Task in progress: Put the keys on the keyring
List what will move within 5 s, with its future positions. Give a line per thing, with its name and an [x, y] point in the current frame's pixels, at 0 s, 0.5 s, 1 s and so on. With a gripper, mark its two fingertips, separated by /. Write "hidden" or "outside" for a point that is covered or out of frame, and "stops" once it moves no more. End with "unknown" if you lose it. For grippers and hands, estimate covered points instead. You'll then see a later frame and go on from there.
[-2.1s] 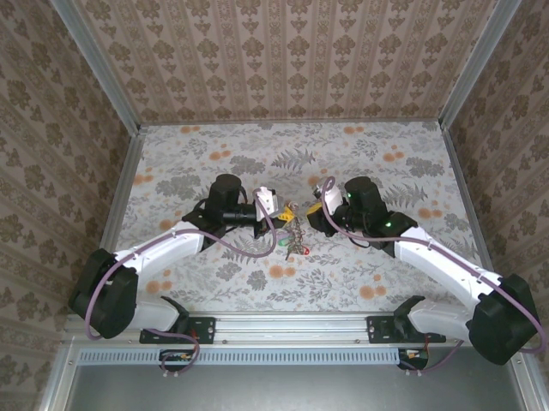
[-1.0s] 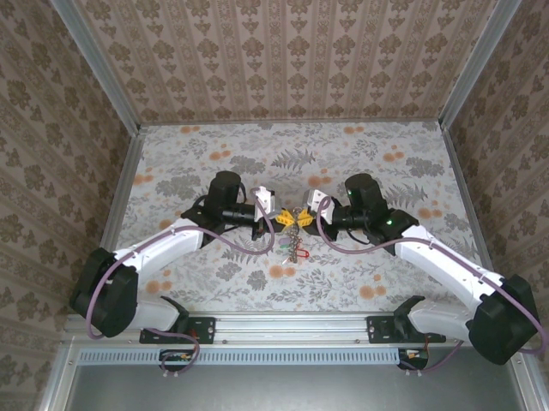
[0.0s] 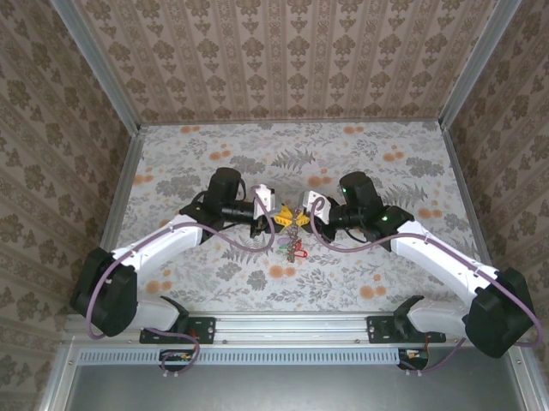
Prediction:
robot's left gripper: [291, 217]/[291, 223] [291, 219]/[290, 226] [292, 218]/[292, 223] [292, 221]/[292, 221] [295, 214]/[295, 214] [292, 213]/[292, 218] [291, 209]/[291, 220] [295, 210]/[294, 218] [295, 215]/[295, 215] stops

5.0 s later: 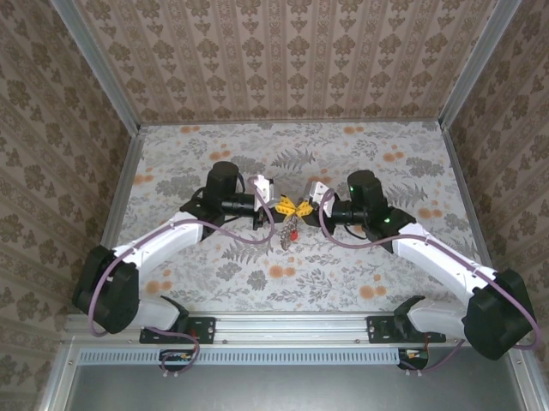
robot's left gripper: [294, 209]/[294, 212] [266, 179]/[273, 198] [224, 152]/[243, 163] [283, 195]/[285, 209] [294, 204]/[294, 215] [296, 212]/[296, 212] [297, 210]/[297, 210] [296, 205]/[296, 205] [295, 203]/[295, 214] [298, 209]/[298, 214] [297, 209]/[297, 214]

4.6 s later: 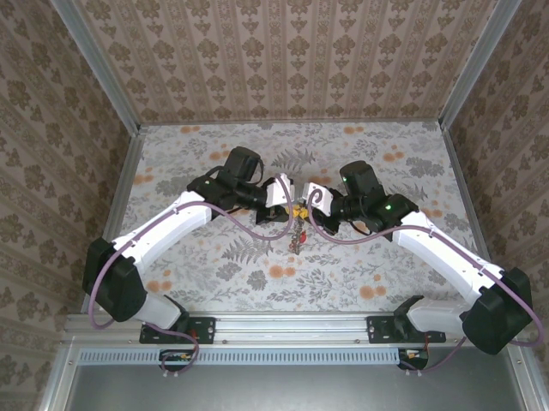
metal keyring with tagged keys: [298, 226] [298, 226] [297, 224] [297, 223] [297, 221] [298, 219] [298, 218] [296, 217] [292, 216] [290, 215] [295, 218]
robot's left gripper: [298, 209]/[297, 214] [297, 209]/[297, 213] [295, 208]/[295, 210] [296, 211]/[296, 211] [296, 205]/[296, 205] [297, 202]/[297, 202] [298, 201]/[298, 201] stops
robot's right gripper: [301, 215]/[301, 214] [300, 213]/[300, 213] [299, 210]/[299, 210] [299, 211]/[299, 211] [304, 208]/[304, 207] [308, 208]/[311, 200] [302, 204]/[304, 196] [302, 200]/[303, 200] [300, 200]/[300, 198] [299, 203]/[299, 202] [301, 205]/[302, 202]

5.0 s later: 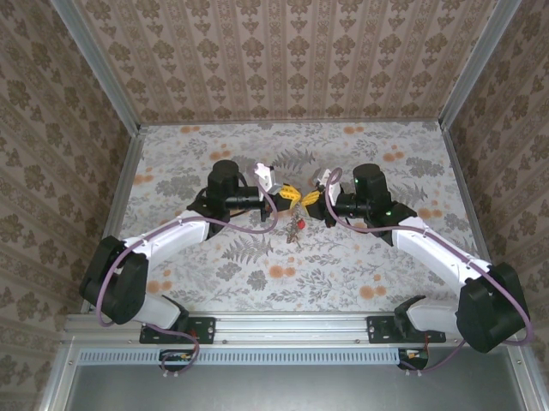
robot's left gripper: [300, 197]/[300, 197] [299, 197]/[299, 197] [299, 196]/[299, 196] [295, 192]/[296, 197] [286, 192]/[288, 205] [294, 201]/[295, 210] [297, 202]/[298, 207] [297, 200]/[297, 206] [296, 206]/[296, 206] [296, 198]/[296, 198] [296, 195]/[296, 195]

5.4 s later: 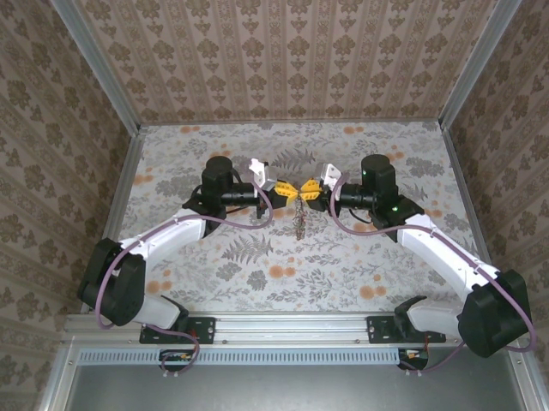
robot's left gripper: [296, 194]/[296, 194] [296, 194]/[296, 194] [296, 192]/[296, 195] [288, 195]/[290, 204] [297, 195]/[299, 205] [300, 199]/[301, 208] [295, 201]/[296, 210] [298, 206]/[298, 215] [301, 209]/[301, 209] [303, 205]/[303, 205] [302, 203]/[302, 203]
robot's right gripper: [300, 195]/[302, 189] [299, 194]/[300, 191] [299, 193]/[299, 192] [305, 199]/[305, 198] [309, 207]/[309, 207] [308, 210]/[308, 209] [307, 209]/[307, 209] [303, 208]/[304, 207] [304, 208]/[304, 207] [309, 209]/[310, 204] [307, 204]/[307, 204]

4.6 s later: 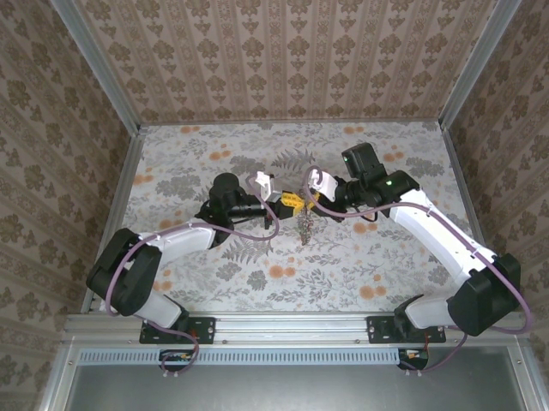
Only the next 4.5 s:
robot's left gripper: [303, 204]/[303, 204] [302, 203]/[302, 203] [302, 203]/[302, 203] [302, 203]/[302, 203] [301, 202]/[301, 202] [292, 199]/[295, 208] [298, 201]/[301, 210] [303, 199]/[305, 208] stops

